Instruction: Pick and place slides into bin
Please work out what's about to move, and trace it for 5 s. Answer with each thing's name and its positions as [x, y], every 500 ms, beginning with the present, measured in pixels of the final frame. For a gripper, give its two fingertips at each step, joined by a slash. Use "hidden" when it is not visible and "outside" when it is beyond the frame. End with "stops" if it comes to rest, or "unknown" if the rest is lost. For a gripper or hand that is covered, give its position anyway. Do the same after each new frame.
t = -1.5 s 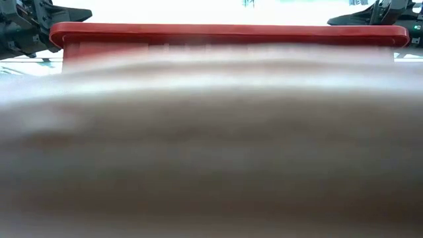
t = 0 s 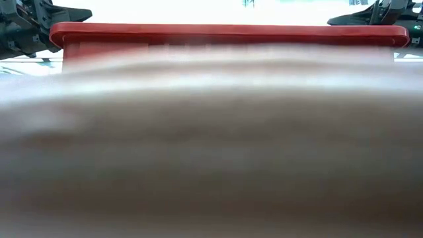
left gripper: [91, 13]/[101, 29] [91, 13]/[101, 29] [91, 13]/[101, 29] [91, 12]/[101, 28] [91, 9]/[101, 26] [90, 4]/[102, 22] [88, 1]/[102, 19] [81, 0]/[97, 9] [76, 0]/[93, 2] outside outside
right gripper: [328, 22]/[327, 35] [328, 22]/[327, 35] [328, 22]/[327, 35] [328, 22]/[327, 35] [328, 20]/[327, 34] [330, 15]/[328, 30] [334, 6]/[330, 22] outside outside outside outside

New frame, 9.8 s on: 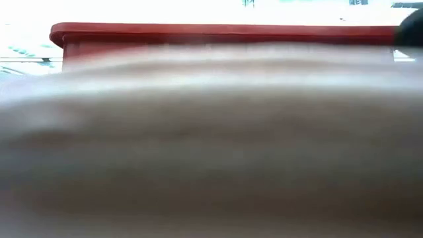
right gripper: outside outside outside outside outside outside [263, 28]/[281, 30] [282, 45]/[299, 46] [290, 68]/[307, 68] [290, 78]/[307, 78] [286, 77]/[302, 77]

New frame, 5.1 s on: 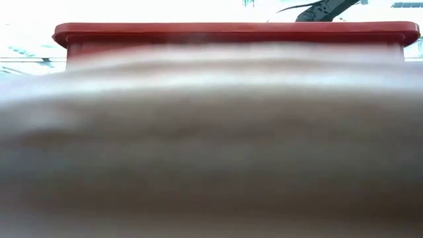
right gripper: [284, 76]/[301, 76] [281, 76]/[297, 76] [286, 83]/[302, 83] [288, 86]/[304, 86] [288, 86]/[304, 86] [285, 86]/[306, 86] [276, 80]/[301, 80] [264, 66]/[291, 66] [268, 43]/[297, 43] [276, 12]/[291, 14] outside

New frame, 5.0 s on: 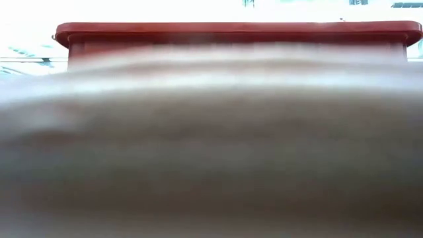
right gripper: outside outside [325, 7]/[356, 21] [331, 16]/[363, 31] [336, 22]/[367, 40] [330, 16]/[357, 36] [321, 9]/[344, 29] [344, 6]/[359, 19] [350, 30]/[375, 45] [364, 59]/[383, 73] [387, 73]/[403, 86]

